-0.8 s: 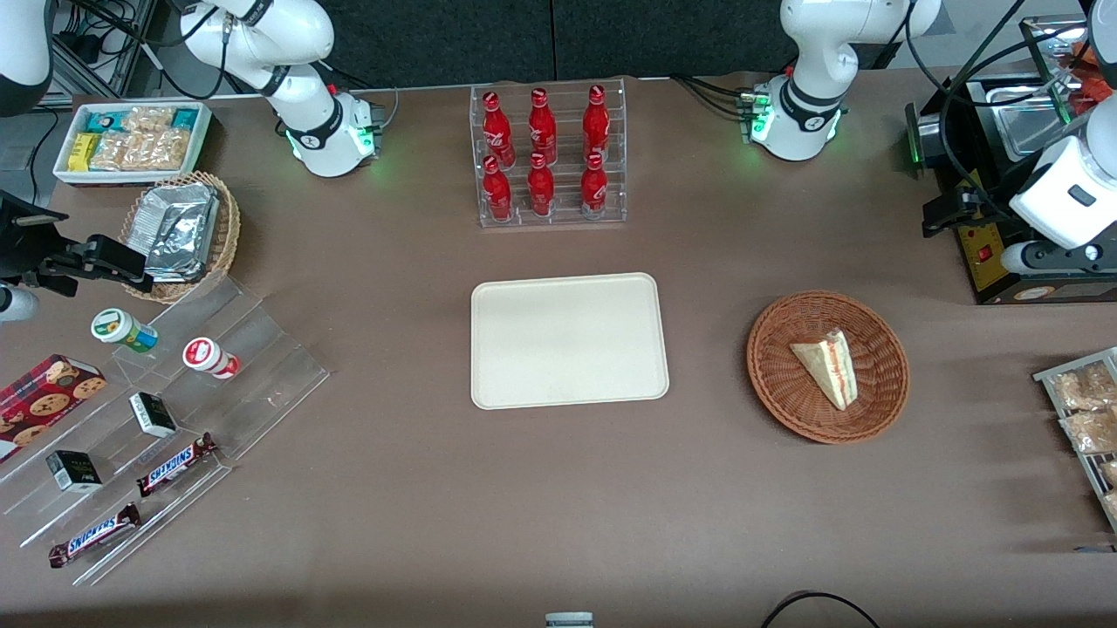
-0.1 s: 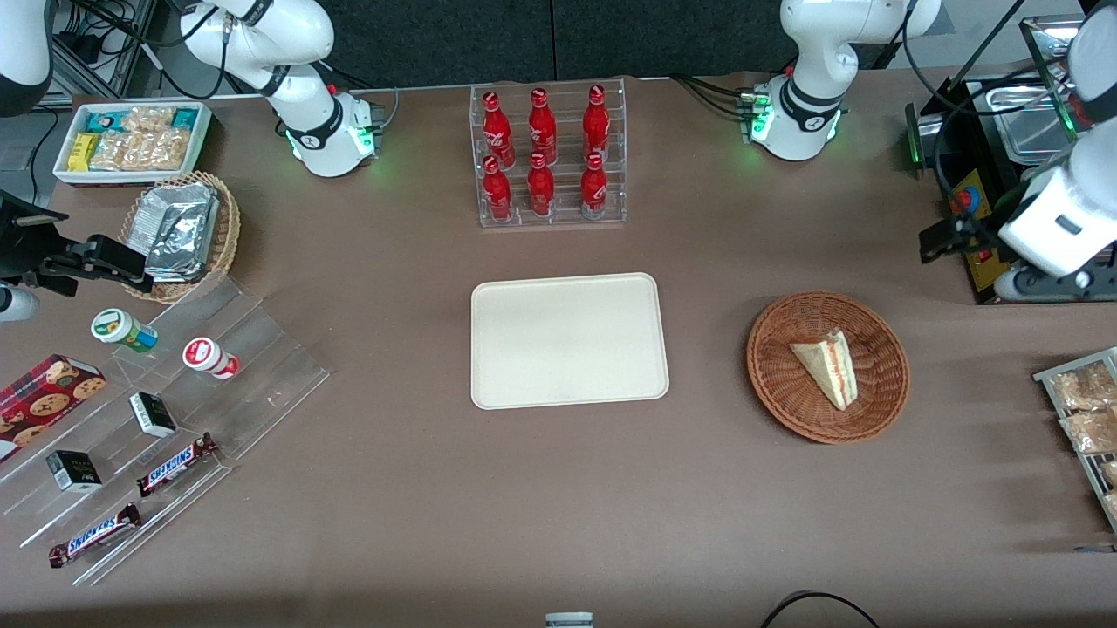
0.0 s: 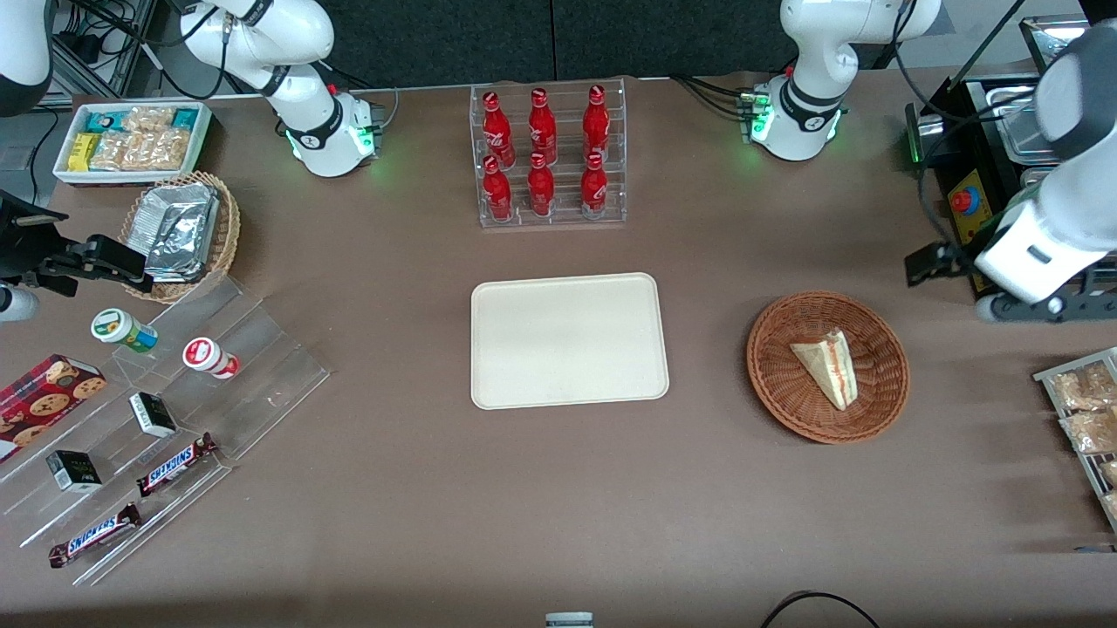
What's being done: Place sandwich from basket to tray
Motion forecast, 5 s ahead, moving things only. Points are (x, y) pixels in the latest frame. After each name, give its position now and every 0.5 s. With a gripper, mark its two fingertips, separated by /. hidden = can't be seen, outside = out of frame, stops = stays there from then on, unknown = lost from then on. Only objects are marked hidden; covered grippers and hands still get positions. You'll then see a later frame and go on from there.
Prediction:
triangular wrapped sandwich: (829, 366) (829, 366) (829, 366) (829, 366) (829, 366) (829, 366) (829, 366) (831, 368) (810, 368) (730, 361) (674, 357)
gripper: (913, 279)/(981, 278) (875, 335)/(931, 322) (848, 354)/(894, 335) (818, 364)/(861, 344) (813, 363)/(855, 343) (810, 361)/(851, 341) (811, 358)/(841, 343) (821, 355)/(832, 350) (822, 343)/(830, 340) (729, 325)/(738, 323) (641, 330)/(649, 329)

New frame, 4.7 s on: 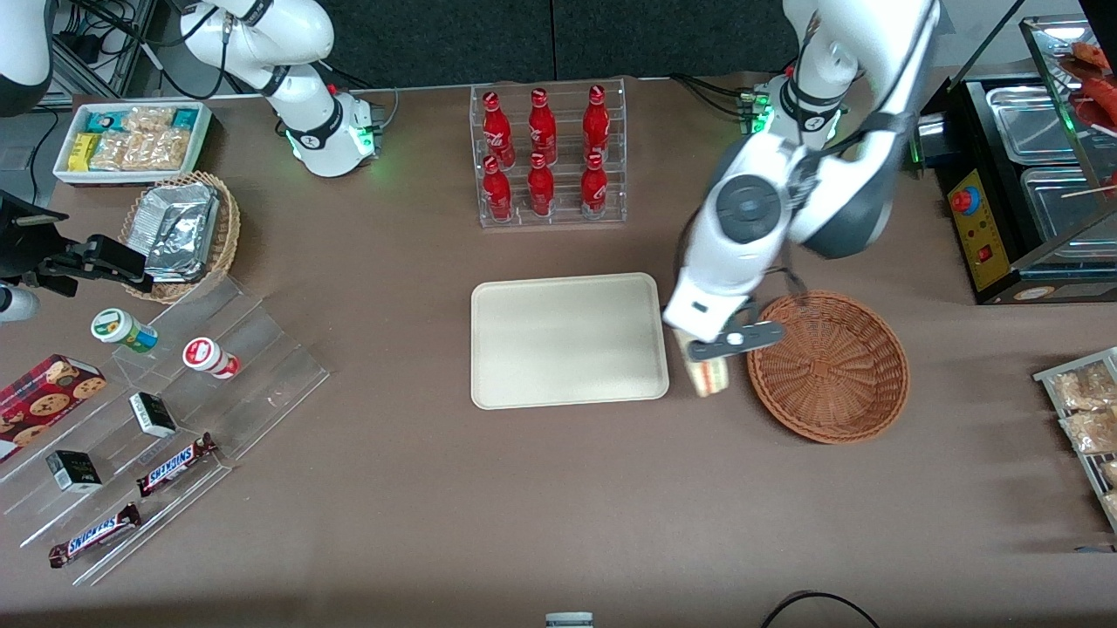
triangular wrapped sandwich: (703, 359) (659, 356) (614, 352) (576, 348) (568, 341) stops
gripper: (694, 328)/(702, 326) (621, 328)/(629, 327) (583, 328)/(591, 328) (572, 323)/(580, 323) (567, 320)/(575, 320) (564, 316)/(571, 316) (553, 317)/(577, 317) (532, 314)/(580, 311) (580, 305)/(633, 297) (658, 292)/(717, 288) (794, 261)/(859, 268)

